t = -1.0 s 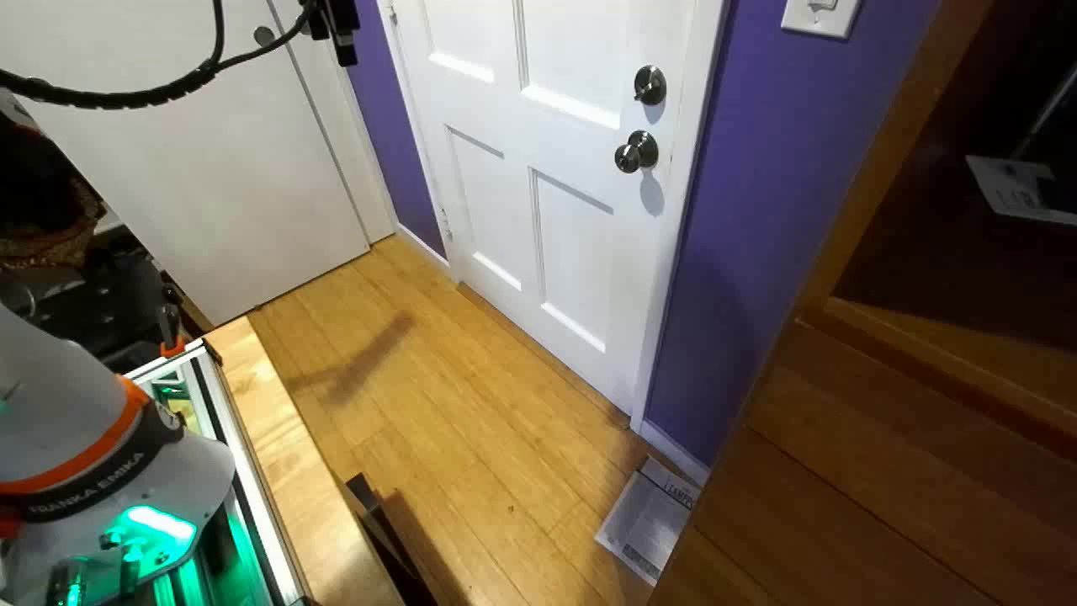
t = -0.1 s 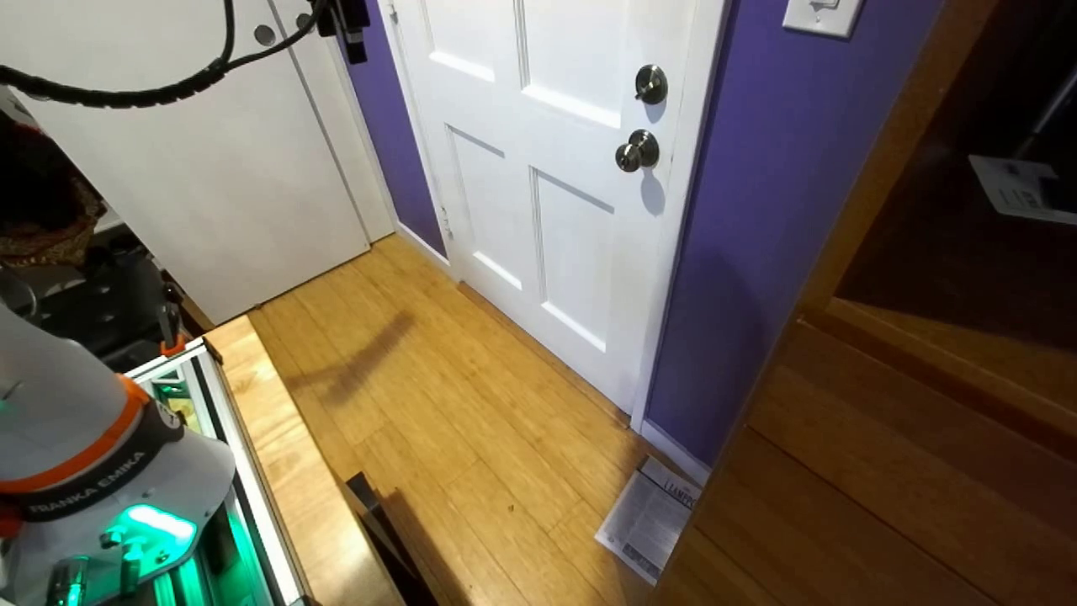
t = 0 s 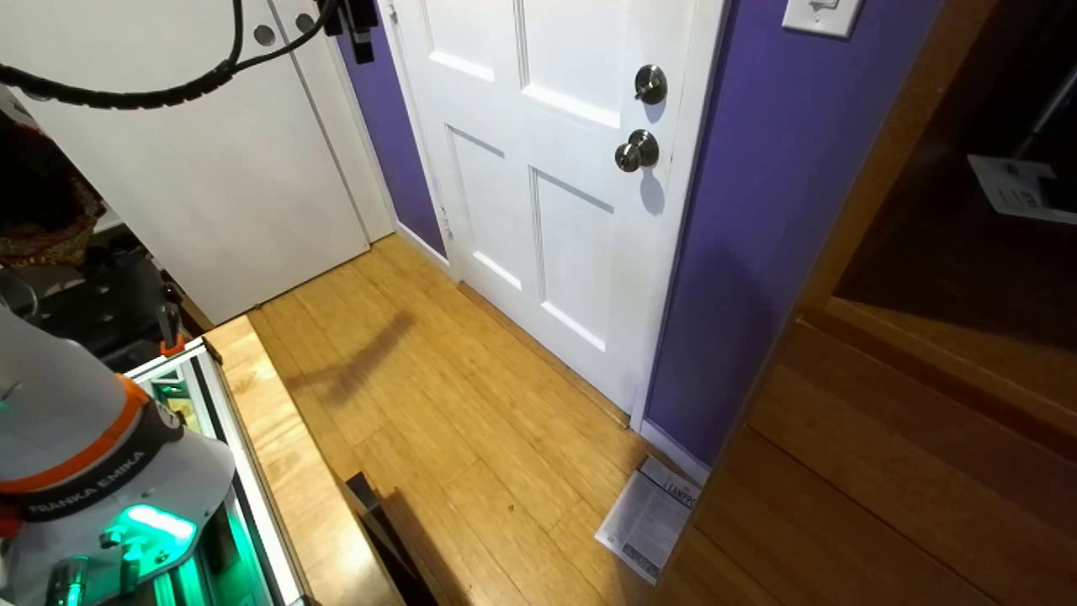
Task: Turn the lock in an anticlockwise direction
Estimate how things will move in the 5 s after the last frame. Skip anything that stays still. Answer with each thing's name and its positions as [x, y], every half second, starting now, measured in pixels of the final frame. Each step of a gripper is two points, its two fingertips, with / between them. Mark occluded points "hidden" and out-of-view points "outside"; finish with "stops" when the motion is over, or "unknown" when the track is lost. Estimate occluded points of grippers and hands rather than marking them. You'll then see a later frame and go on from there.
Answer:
gripper: [368, 64]/[339, 38] [465, 73]/[421, 38] [546, 88]/[496, 47] [592, 109]/[545, 68] [593, 106]/[546, 65] [622, 114]/[592, 85] [631, 110]/[625, 103] [642, 104]/[641, 104] [649, 103]/[649, 102] [651, 97]/[651, 97] [650, 94]/[650, 94]

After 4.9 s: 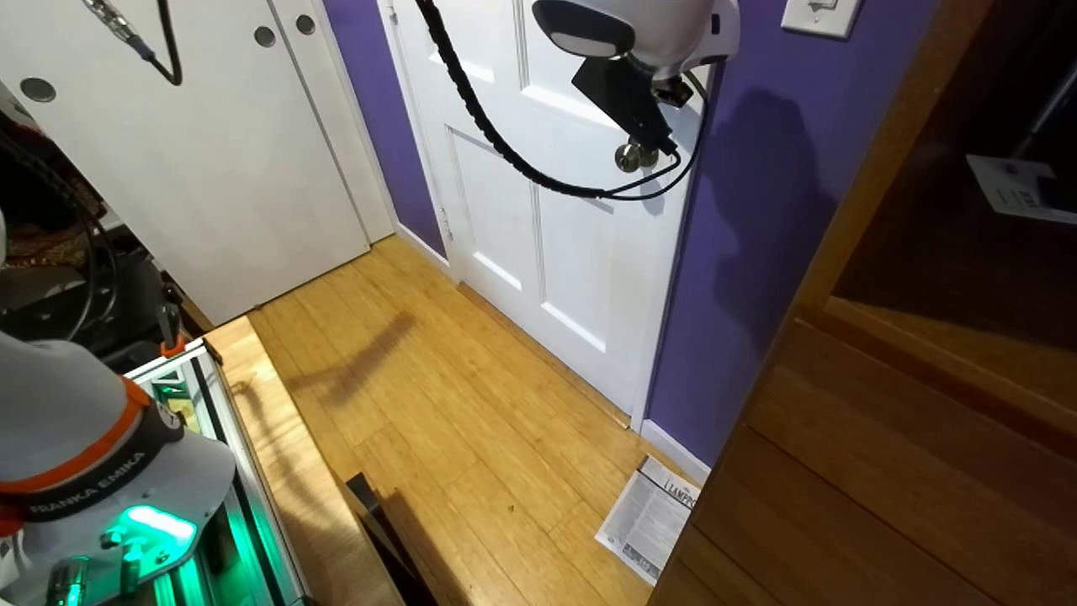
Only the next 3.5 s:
gripper: [650, 94]/[650, 94] [649, 91]/[648, 90] [637, 79]/[636, 78] [633, 82]/[632, 82] [617, 95]/[604, 85] [598, 102]/[565, 78] [537, 78]/[499, 53] [530, 82]/[490, 58]

